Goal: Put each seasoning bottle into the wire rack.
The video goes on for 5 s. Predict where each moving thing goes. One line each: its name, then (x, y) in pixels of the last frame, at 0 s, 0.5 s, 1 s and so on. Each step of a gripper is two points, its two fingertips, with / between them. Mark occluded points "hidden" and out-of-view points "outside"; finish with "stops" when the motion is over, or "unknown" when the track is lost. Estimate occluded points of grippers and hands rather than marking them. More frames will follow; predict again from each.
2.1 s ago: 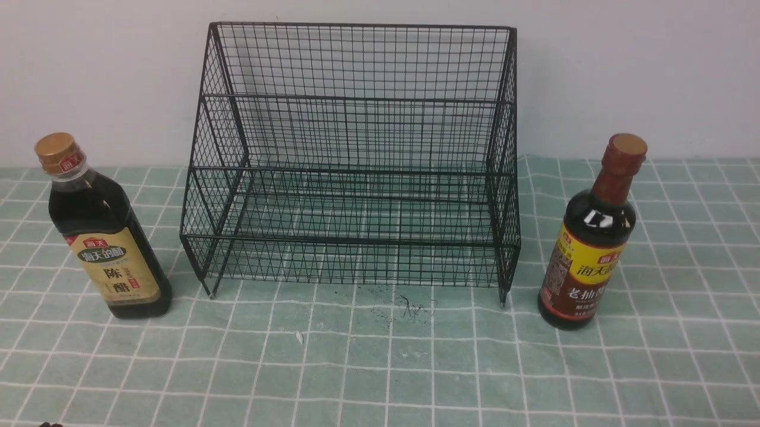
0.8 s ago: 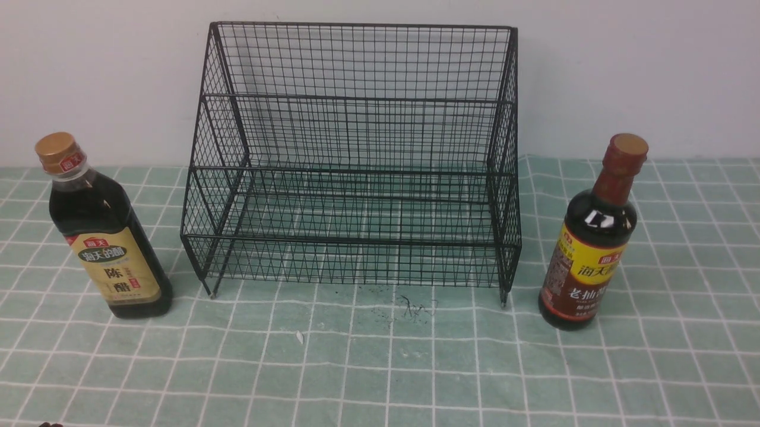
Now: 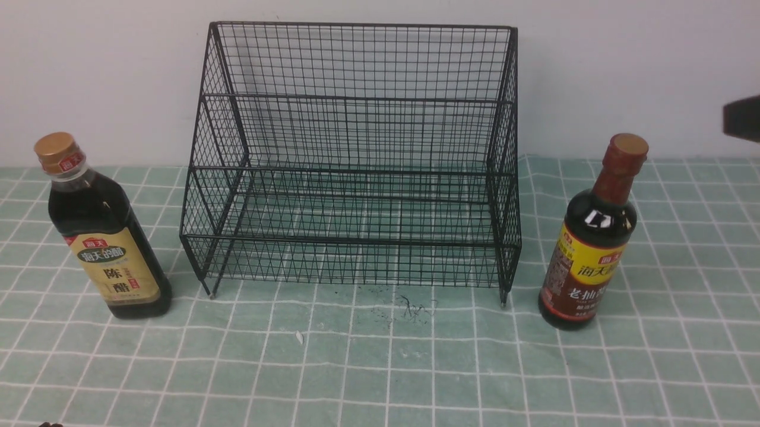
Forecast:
soy sauce bottle with red neck: (591, 241) (591, 241) (599, 226) (594, 145) (492, 52) (472, 100) (451, 147) stops
robot's right gripper: (719, 126)/(743, 121) (576, 145)/(630, 127) (590, 195)/(615, 185) (575, 59)/(602, 42) outside (444, 70)/(467, 60) (432, 93)/(467, 84) outside outside outside outside

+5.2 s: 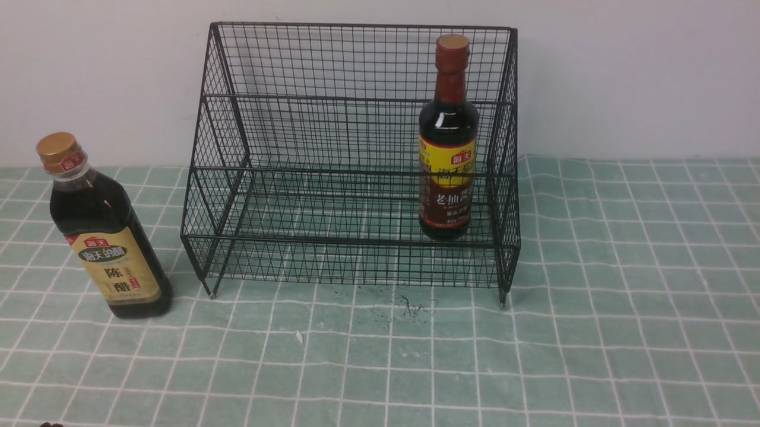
vinegar bottle with beige label: (104, 234) (104, 234) (104, 234) (104, 234) (104, 234) (104, 234) (104, 234) (104, 232) (102, 103) (203, 39) (274, 105)
robot's left gripper: outside outside outside (44, 419)/(44, 419) outside outside outside/(66, 110) (48, 141)/(85, 137) outside outside outside

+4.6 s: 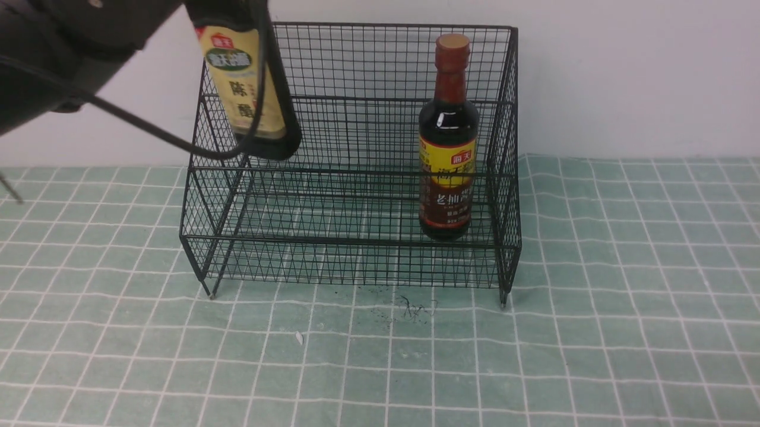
vinegar bottle with beige label: (237, 45) (283, 120) (286, 135) stops
robot's left gripper: outside (268, 17)/(297, 17) (275, 31)/(312, 34) (275, 9)/(323, 18) (302, 80)/(304, 80) (165, 240)/(165, 240) (15, 214)/(16, 215) outside/(1, 386) outside stops

